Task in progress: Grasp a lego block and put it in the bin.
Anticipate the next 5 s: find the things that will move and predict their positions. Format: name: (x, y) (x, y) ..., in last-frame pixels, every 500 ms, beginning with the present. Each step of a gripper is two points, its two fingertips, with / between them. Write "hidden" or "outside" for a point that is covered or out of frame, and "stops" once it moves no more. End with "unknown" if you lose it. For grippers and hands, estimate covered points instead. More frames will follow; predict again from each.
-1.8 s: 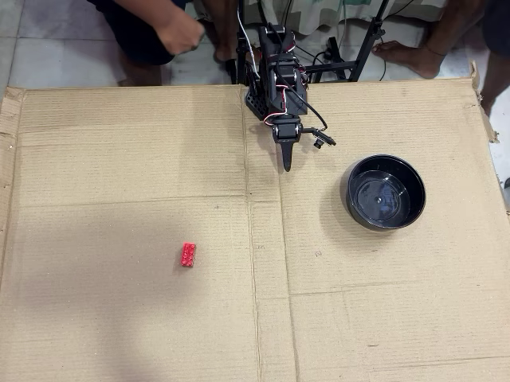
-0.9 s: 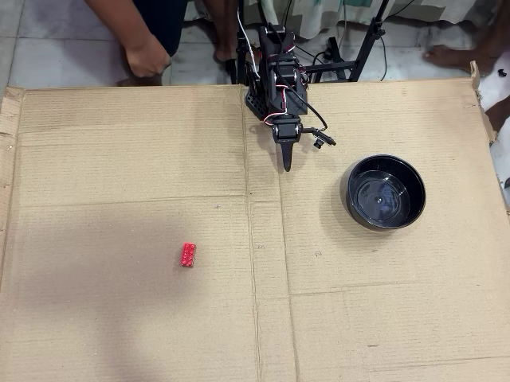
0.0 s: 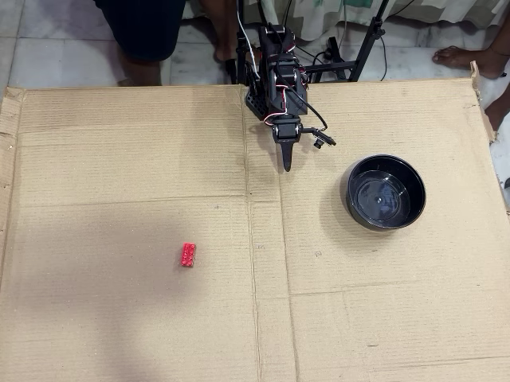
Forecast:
gripper: (287, 172)/(287, 172) (287, 172)/(287, 172) (287, 172)/(287, 172) (291, 173)/(291, 173) (296, 177)/(269, 179) (264, 217)/(233, 214) (216, 244)/(186, 236) (196, 259)/(168, 249) (192, 259)/(166, 249) (192, 259)/(184, 256) (199, 262)/(190, 259)

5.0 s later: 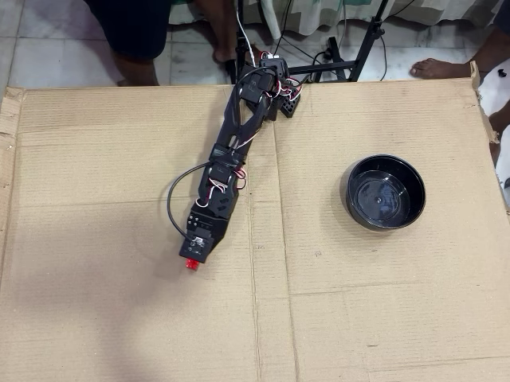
red lego block: (194, 258) (241, 256) (312, 220) (360, 179) (386, 159) (387, 165) (383, 175) stops
gripper: (199, 262)/(190, 259) (247, 259)/(238, 257) (323, 222)/(314, 223) (365, 180)/(357, 184) (393, 153)/(386, 159) (400, 156)/(382, 171) (377, 176)/(354, 189) (319, 194)/(294, 198) (292, 183)/(267, 184) (287, 177)/(284, 177) (283, 175)/(283, 175)

